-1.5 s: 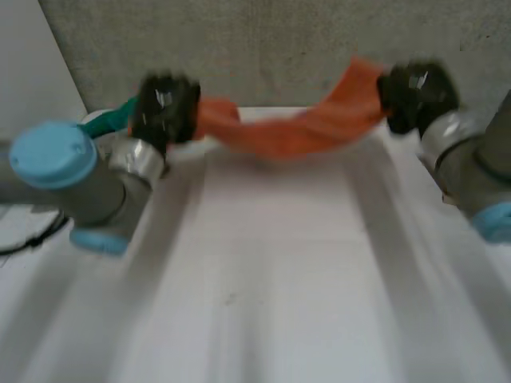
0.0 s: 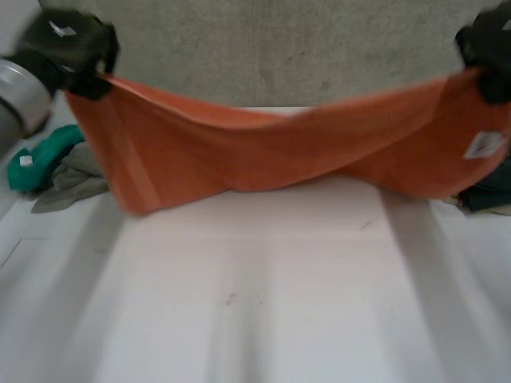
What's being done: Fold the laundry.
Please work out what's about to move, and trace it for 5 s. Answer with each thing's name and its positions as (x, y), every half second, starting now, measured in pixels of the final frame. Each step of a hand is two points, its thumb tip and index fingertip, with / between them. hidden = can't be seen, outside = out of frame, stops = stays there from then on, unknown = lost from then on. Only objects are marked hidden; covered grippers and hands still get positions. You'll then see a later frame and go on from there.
orange towel: (287, 144) (286, 156) (284, 168) (283, 202) (281, 234) (278, 223) (278, 223) (278, 223) (281, 223) (304, 227) (320, 233)
left robot hand: (102, 89)/(110, 70) (116, 135)/(125, 115) (129, 180)/(140, 160) (130, 223)/(144, 201) (130, 229)/(149, 195) (150, 205)/(172, 153) (161, 216)/(187, 149) (165, 217)/(191, 143) (166, 217)/(191, 141) (165, 210)/(188, 132) (173, 208)/(197, 126)
right robot hand: (485, 94)/(467, 64) (465, 135)/(447, 106) (444, 175)/(427, 149) (446, 217)/(426, 191) (440, 216)/(418, 186) (412, 190)/(396, 156) (445, 226)/(427, 194) (460, 242)/(438, 198) (460, 242)/(442, 208) (460, 206)/(446, 185) (423, 185)/(405, 160)

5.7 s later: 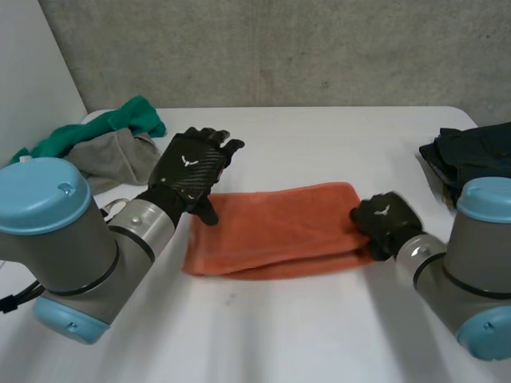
orange towel: (281, 231) (240, 241) (240, 243) (239, 243) (238, 239) (243, 225) (426, 99) (486, 122) (493, 148) stops
left robot hand: (214, 222)/(243, 144) (163, 192)/(176, 107) (197, 249)/(209, 174) (205, 221)/(232, 144) (223, 193)/(272, 108) (241, 206)/(305, 121) (243, 153)/(302, 48) (253, 166)/(312, 63) (258, 136)/(293, 32) (143, 135)/(160, 58) (72, 132)/(83, 75)
right robot hand: (372, 251)/(353, 217) (232, 302)/(171, 243) (283, 251)/(257, 186) (282, 265)/(252, 202) (268, 266)/(237, 213) (254, 249)/(233, 215) (443, 109)/(431, 76) outside outside (379, 204)/(344, 136) (383, 224)/(348, 157)

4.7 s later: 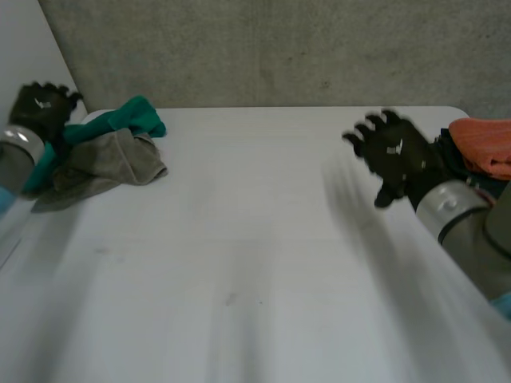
gray towel: (104, 166) (104, 166) (104, 166) (116, 144) (213, 191) (273, 233) (269, 225) (274, 140) (273, 153) (270, 194) (267, 235)
green towel: (86, 141) (86, 141) (86, 141) (101, 143) (116, 147) (120, 149) stops
left robot hand: (65, 153)/(81, 97) (76, 117)/(84, 61) (98, 144)/(107, 103) (128, 114)/(138, 89) (226, 197)/(246, 148) (240, 211)/(271, 148) (249, 210)/(274, 179) (211, 136)/(226, 106) (214, 153)/(232, 122) (233, 199)/(256, 169) (252, 246)/(279, 217)
right robot hand: (379, 204)/(344, 136) (385, 237)/(351, 170) (387, 250)/(354, 184) (392, 248)/(359, 183) (404, 237)/(375, 169) (383, 281)/(355, 208) (352, 278)/(332, 233) (347, 131)/(333, 98) (361, 145)/(342, 102) (378, 207)/(352, 151) (395, 268)/(362, 199)

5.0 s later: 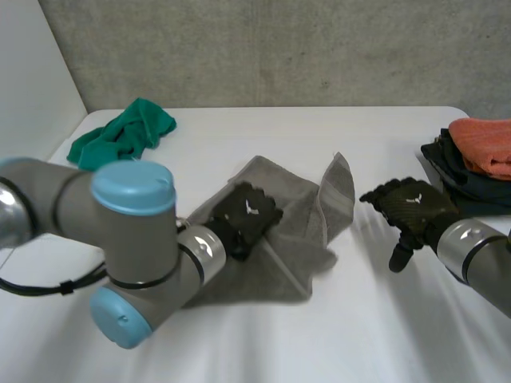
gray towel: (267, 235) (248, 227) (244, 228) (253, 215) (269, 156) (274, 65) (275, 89) (275, 191) (277, 223) (283, 220) (289, 220)
left robot hand: (252, 246)/(279, 217) (222, 211)/(254, 172) (212, 203)/(243, 164) (175, 181)/(198, 145) (116, 119)/(130, 92) (97, 46)/(107, 26) (100, 77)/(112, 56) (119, 176)/(136, 151) (146, 200)/(170, 154) (160, 204)/(187, 143) (170, 215)/(199, 144)
right robot hand: (395, 268)/(362, 199) (332, 223)/(307, 189) (331, 245)/(314, 210) (397, 211)/(379, 175) (484, 124)/(457, 97) outside outside (414, 199)/(393, 176) (397, 177)/(380, 147) (420, 198)/(405, 169) (457, 234)/(442, 209)

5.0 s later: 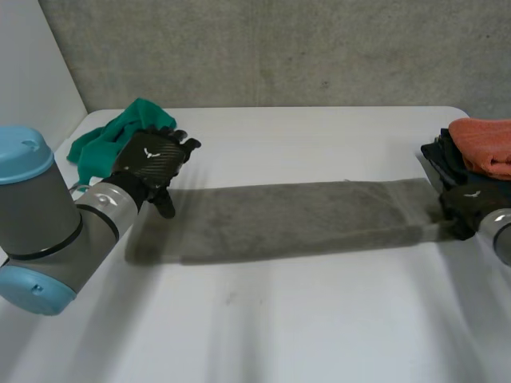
orange towel: (493, 148) (493, 148) (493, 148) (493, 148) (493, 148) (493, 148) (493, 148) (493, 148) (494, 153) (494, 160) (492, 159)
gray towel: (289, 220) (338, 234) (287, 232) (291, 235) (279, 239) (267, 243) (263, 239) (261, 234) (339, 200) (472, 148) (495, 139)
left robot hand: (170, 215)/(199, 144) (154, 213)/(184, 135) (160, 216)/(188, 135) (181, 222)/(210, 143) (201, 245)/(221, 170) (221, 267)/(232, 197) (242, 255)/(273, 180) (262, 235)/(320, 152) (271, 219)/(339, 127) (272, 205)/(339, 105) (280, 199)/(349, 94)
right robot hand: (457, 234)/(442, 209) (459, 210)/(440, 178) (283, 273)/(245, 229) (381, 233)/(361, 199) (351, 242)/(327, 196) (320, 251)/(293, 193) (298, 256)/(272, 205) (278, 260)/(255, 221) outside outside outside

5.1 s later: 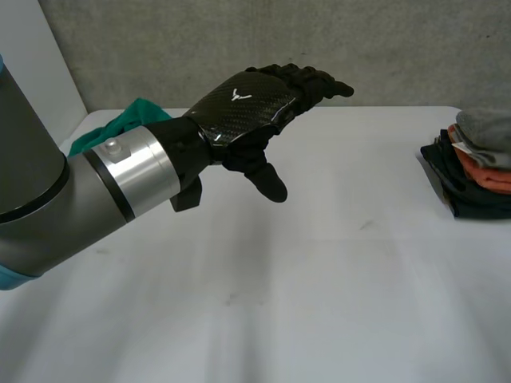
green towel: (120, 149) (120, 149) (132, 136) (144, 122) (207, 185) (281, 267) (283, 265) (291, 105) (285, 175) (278, 245) (278, 245)
left robot hand: (282, 198)/(352, 92) outside outside (147, 100)/(157, 76) (176, 153)/(197, 112) (212, 219)/(247, 158) (254, 214)/(271, 188) (150, 80)/(161, 49) (159, 197)/(182, 144) (168, 315)/(203, 238) (192, 326)/(217, 274)
right robot hand: outside outside outside (364, 235)/(331, 183) (363, 255)/(330, 202) (361, 280)/(330, 227) (332, 263)/(311, 223) (385, 86)/(369, 44) (386, 185)/(354, 132) (388, 283)/(339, 219) (377, 272)/(335, 212)

